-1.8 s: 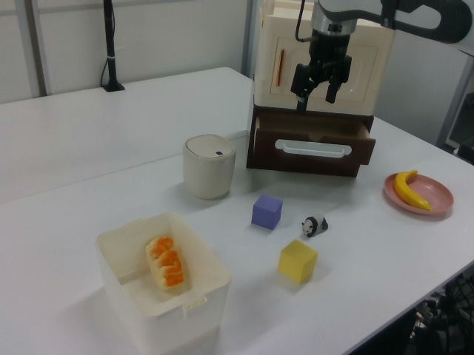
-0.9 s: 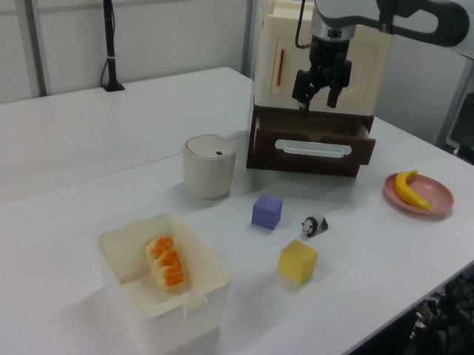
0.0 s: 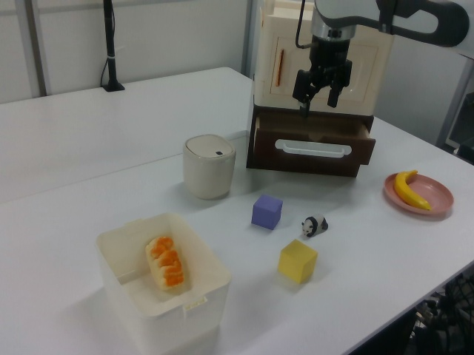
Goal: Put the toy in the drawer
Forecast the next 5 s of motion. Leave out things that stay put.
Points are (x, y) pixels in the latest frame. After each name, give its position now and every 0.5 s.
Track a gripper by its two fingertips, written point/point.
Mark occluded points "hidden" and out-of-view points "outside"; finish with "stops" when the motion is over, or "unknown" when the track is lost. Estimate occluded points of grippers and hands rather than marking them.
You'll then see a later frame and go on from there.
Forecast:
gripper: (330, 107)/(304, 117) (334, 106)/(308, 116) (334, 105)/(308, 116) (337, 105)/(311, 116) (337, 106)/(311, 117) (337, 108)/(311, 119) (326, 149)/(305, 167) (319, 174)/(301, 195) (321, 175)/(300, 195) (339, 188)/(305, 197) (353, 195)/(318, 201)

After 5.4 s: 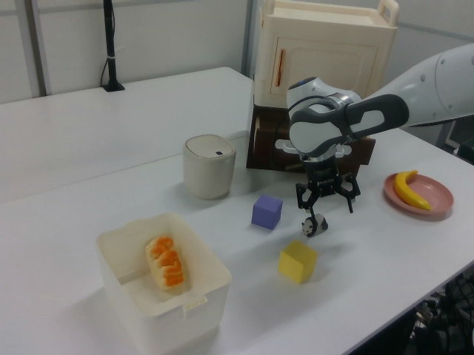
panda toy: (315, 226) (315, 226) (315, 226) (315, 226) (309, 223) (309, 222) (310, 209) (314, 185) (319, 135) (325, 107) (320, 109)
gripper: (350, 212)/(316, 220) (343, 203)/(309, 203) (335, 209)/(303, 208) (325, 221)/(292, 220) (315, 223)/(299, 223) (314, 224)/(301, 223) (315, 212)/(301, 211) (319, 189)/(305, 188) (324, 141)/(309, 138) (332, 100)/(318, 97) (324, 116)/(311, 113)

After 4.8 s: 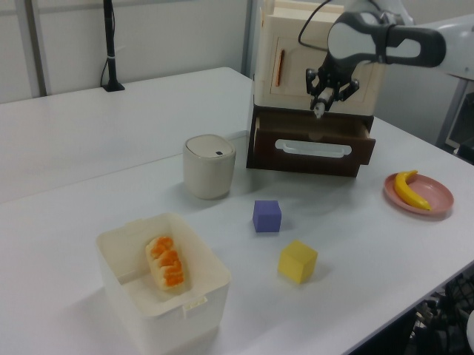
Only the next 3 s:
panda toy: (322, 104) (315, 119) (308, 130) (306, 134) stops
gripper: (326, 110)/(313, 107) (320, 123)/(308, 121) (323, 124)/(307, 121) (330, 123)/(305, 119) (336, 118)/(305, 116) (324, 113)/(293, 120) (324, 123)/(294, 133)

